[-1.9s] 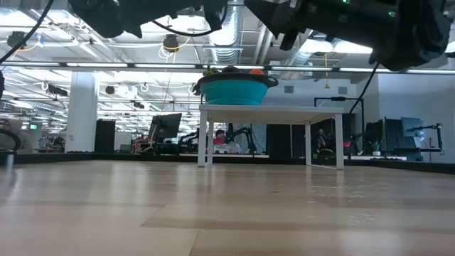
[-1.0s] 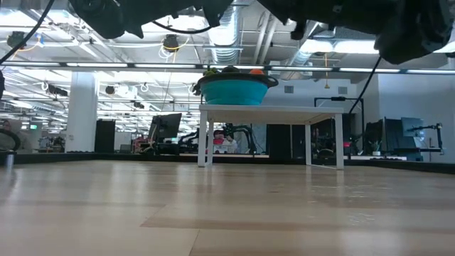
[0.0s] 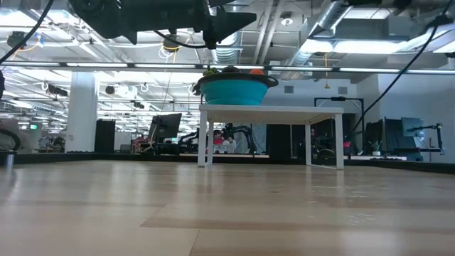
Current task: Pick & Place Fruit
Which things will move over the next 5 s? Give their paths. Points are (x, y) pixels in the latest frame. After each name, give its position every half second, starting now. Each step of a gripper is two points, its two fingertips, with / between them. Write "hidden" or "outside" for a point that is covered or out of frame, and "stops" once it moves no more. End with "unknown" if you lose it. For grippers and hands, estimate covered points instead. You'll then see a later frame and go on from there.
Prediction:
dark-handled metal utensil: hidden hidden hidden hidden (305, 73) (306, 97) (304, 100) (303, 103) stops
robot's left gripper: (257, 15)/outside (257, 14)/outside (257, 13)/outside (257, 13)/outside (257, 15)/outside (258, 13)/outside (258, 13)/outside (258, 11)/outside (258, 12)/outside (255, 26)/outside (174, 26)/(168, 5)
robot's right gripper: (332, 1)/(338, 5) outside outside (296, 17)/(301, 19) (311, 69)/(317, 70) (304, 95)/(311, 96) (293, 101)/(301, 103) (293, 105)/(299, 105) (292, 89)/(306, 91) (338, 40)/(335, 54) (339, 71)/(335, 78)

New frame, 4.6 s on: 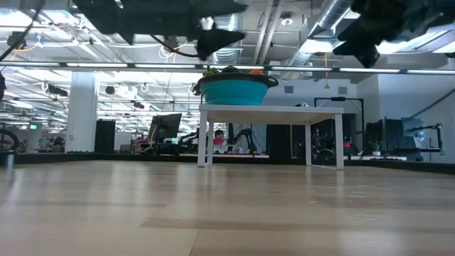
robot's left gripper: (249, 33)/(250, 8) (156, 25)/(146, 4) (126, 42)/(113, 23) (126, 66)/(110, 52) (117, 64)/(116, 63) (117, 60)/(117, 59) (117, 58)/(117, 57) (118, 57)/(117, 57) stops
robot's right gripper: (338, 40)/(333, 52) (339, 76)/(335, 83) (338, 84)/(335, 91) (338, 89)/(335, 95) (338, 89)/(335, 95) (340, 84)/(336, 91) (362, 29)/(356, 38) (363, 43)/(357, 50) (369, 54)/(368, 54) (368, 57)/(368, 57) (369, 57)/(367, 58)

